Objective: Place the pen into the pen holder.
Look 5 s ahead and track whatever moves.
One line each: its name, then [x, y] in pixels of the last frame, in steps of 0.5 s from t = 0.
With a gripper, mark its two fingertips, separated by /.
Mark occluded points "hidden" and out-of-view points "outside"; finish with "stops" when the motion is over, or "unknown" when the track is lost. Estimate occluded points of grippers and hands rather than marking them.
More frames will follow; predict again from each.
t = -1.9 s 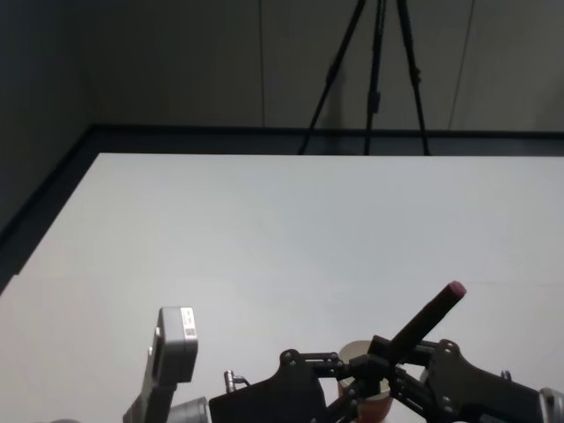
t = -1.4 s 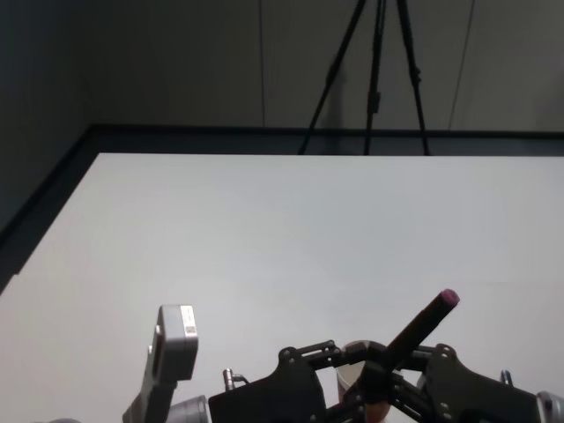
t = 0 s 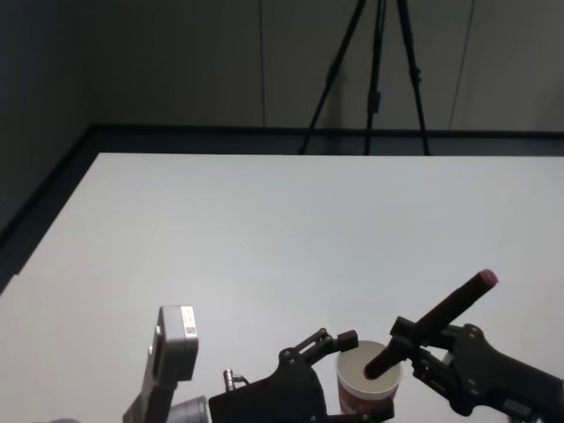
black marker with pink end: [429, 325] [436, 306] [443, 288] [439, 279] [424, 281] [409, 286] [400, 294] [395, 304] [389, 313] [384, 318] [384, 321]
right gripper: [391, 341]/[397, 323] [399, 320]/[406, 305] [406, 300]/[416, 287] [404, 289]/[416, 277] [393, 289]/[407, 277] [381, 294]/[396, 282] [375, 302]/[391, 291] [372, 313]/[388, 302] [369, 322]/[386, 312] [365, 327]/[386, 323] [366, 332]/[388, 328]

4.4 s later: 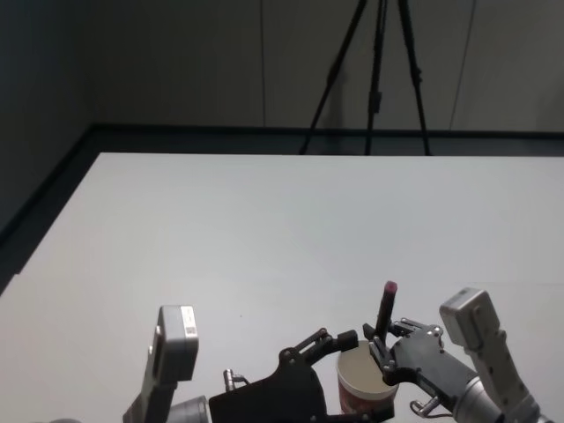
black marker with pink end: [383, 317] [384, 321] [383, 324] [367, 352] [354, 375] stops
left gripper: [356, 338]/[393, 408] [356, 338]/[393, 408] [356, 338]/[393, 408] [356, 338]/[393, 408] [356, 338]/[393, 408] [353, 336]/[390, 406] [337, 330]/[375, 393] [306, 320]/[347, 374] [253, 306]/[298, 348] [198, 296]/[247, 330] [143, 286]/[196, 315]
right gripper: [365, 326]/[386, 322] [367, 331]/[388, 328] [366, 333]/[388, 329] [352, 343]/[393, 320] [342, 351]/[398, 312] [347, 348]/[402, 310] [368, 340]/[419, 306] [402, 329]/[451, 298] [448, 316]/[501, 285] [472, 309]/[527, 278] [473, 308]/[528, 278]

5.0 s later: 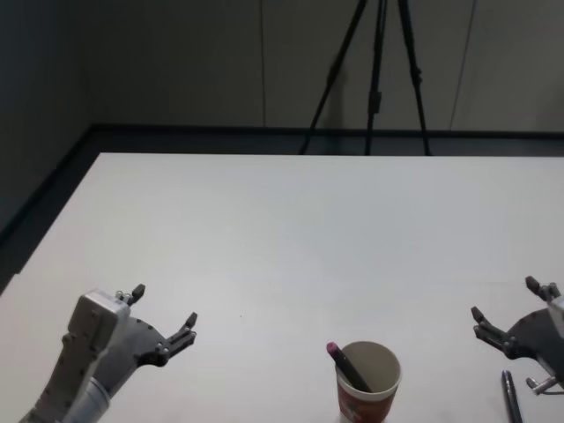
left gripper: [143, 286]/[196, 315] [130, 284]/[184, 311] stops
right gripper: [473, 308]/[528, 278] [473, 309]/[526, 278] [481, 311]/[535, 281] [495, 314]/[548, 284] [512, 319]/[562, 292] [522, 330]/[562, 305] [526, 344]/[562, 322] [532, 361]/[562, 341] [536, 375]/[562, 357] [538, 388]/[562, 372] [533, 398]/[562, 384]

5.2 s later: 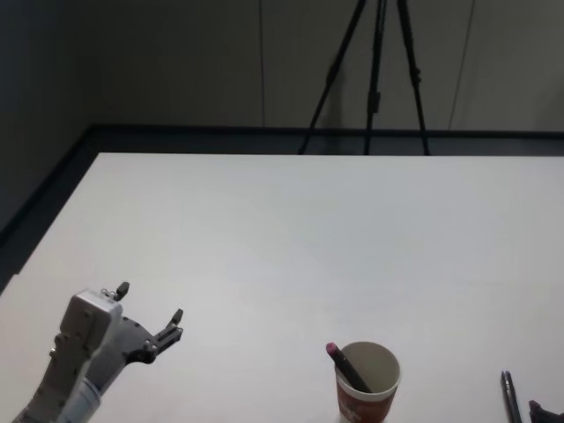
right gripper: [531, 402]/[562, 389] [525, 411]/[562, 399] [518, 421]/[562, 409] [509, 421]/[562, 406] [503, 411]/[559, 399] [497, 410]/[552, 398] [496, 412]/[550, 400] [495, 417]/[548, 405] [497, 417]/[542, 408] [501, 417]/[535, 410] [504, 417]/[527, 412]

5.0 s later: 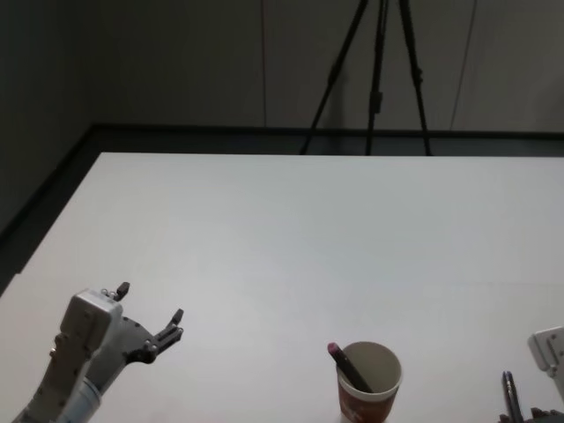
black pen with blue end: [515, 410] [512, 402] [510, 395] [501, 377] [481, 343] [452, 316] [421, 303] [401, 293] [382, 294] [369, 296] [354, 299]
right gripper: [504, 417]/[527, 412] [505, 410]/[524, 405] [505, 403]/[522, 398] [499, 386]/[513, 380] [482, 355]/[496, 348] [455, 331]/[469, 322] [425, 319]/[439, 309] [405, 310]/[419, 300] [387, 311]/[400, 300] [373, 313]/[386, 301] [358, 316]/[371, 304]

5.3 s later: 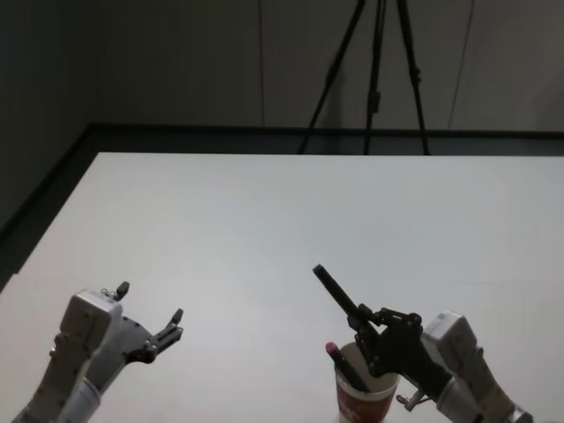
black pen with blue end: [345, 301] [339, 303] [342, 321] [350, 352] [354, 360] stops
right gripper: [349, 318]/[362, 306] [344, 319]/[356, 306] [341, 320]/[356, 305] [335, 324]/[361, 298] [331, 331]/[371, 292] [344, 328]/[385, 290] [356, 325]/[399, 288] [393, 317]/[439, 283] [431, 310]/[481, 278] [455, 309]/[507, 278] [473, 308]/[527, 278]

